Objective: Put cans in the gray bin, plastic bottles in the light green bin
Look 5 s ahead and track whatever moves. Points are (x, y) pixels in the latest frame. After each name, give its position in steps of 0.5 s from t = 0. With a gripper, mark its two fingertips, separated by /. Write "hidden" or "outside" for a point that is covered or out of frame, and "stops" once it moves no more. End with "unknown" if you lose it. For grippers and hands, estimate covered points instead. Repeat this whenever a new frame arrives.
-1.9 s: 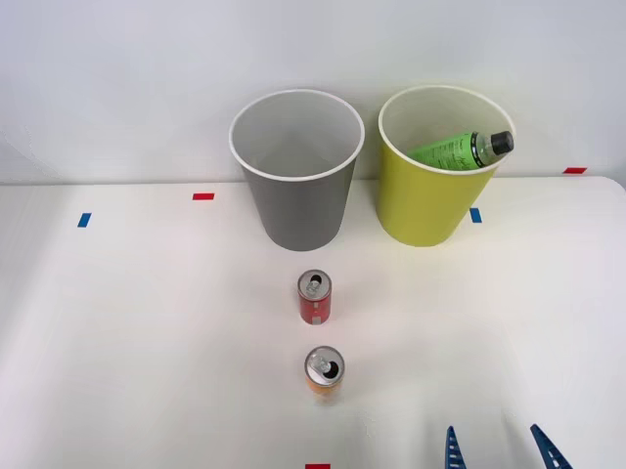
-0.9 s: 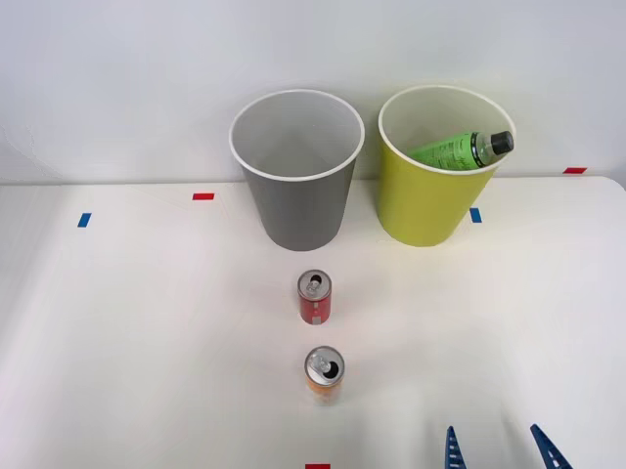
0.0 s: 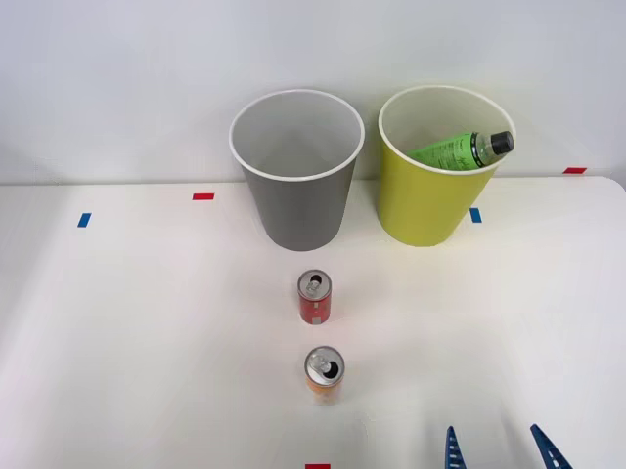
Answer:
robot's right gripper: (455, 432)/(532, 430) (454, 432)/(531, 430) (431, 453)/(503, 429) outside/(452, 426) (358, 450)/(415, 395) (330, 417)/(384, 365) (310, 406)/(362, 350) (300, 399)/(351, 344) (293, 396)/(345, 341) (313, 373)/(326, 359) (321, 366)/(322, 365)

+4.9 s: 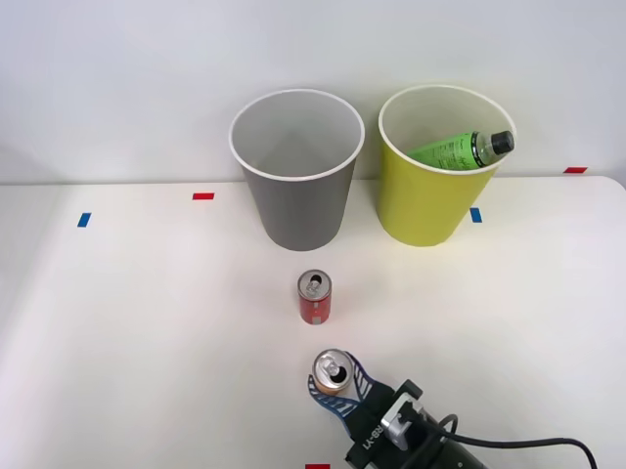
orange and white can: (333, 377) (348, 372) (354, 311) (328, 212) (312, 136) (295, 81) (279, 60) (283, 108) (292, 176) (287, 196) (289, 194)
robot's right gripper: (320, 366)/(321, 365) (337, 361)/(338, 361) (347, 295)/(348, 294) (320, 185)/(321, 184) (304, 99)/(305, 98) (286, 45)/(287, 45) (271, 32)/(272, 31) (259, 38)/(281, 30) (245, 62)/(310, 34) (304, 126)/(371, 89) (391, 190)/(461, 162)

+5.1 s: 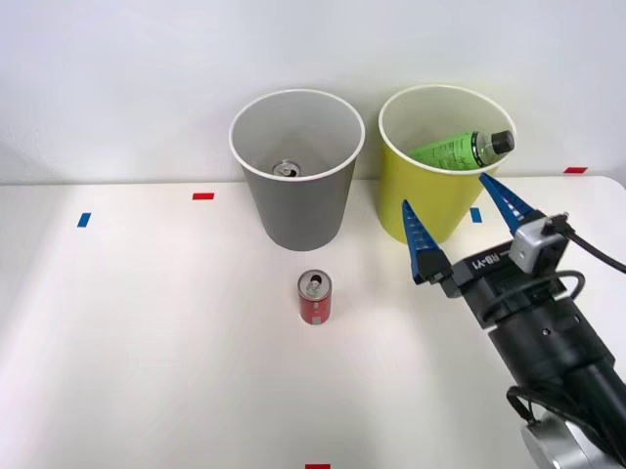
robot's right gripper: (410, 205)/(481, 180) (453, 258)/(525, 248) (478, 278)/(550, 278) (477, 286)/(548, 289) (470, 308)/(536, 313) (471, 358)/(545, 359) (466, 392)/(537, 399) (459, 417)/(531, 423) (452, 435)/(524, 439) stops

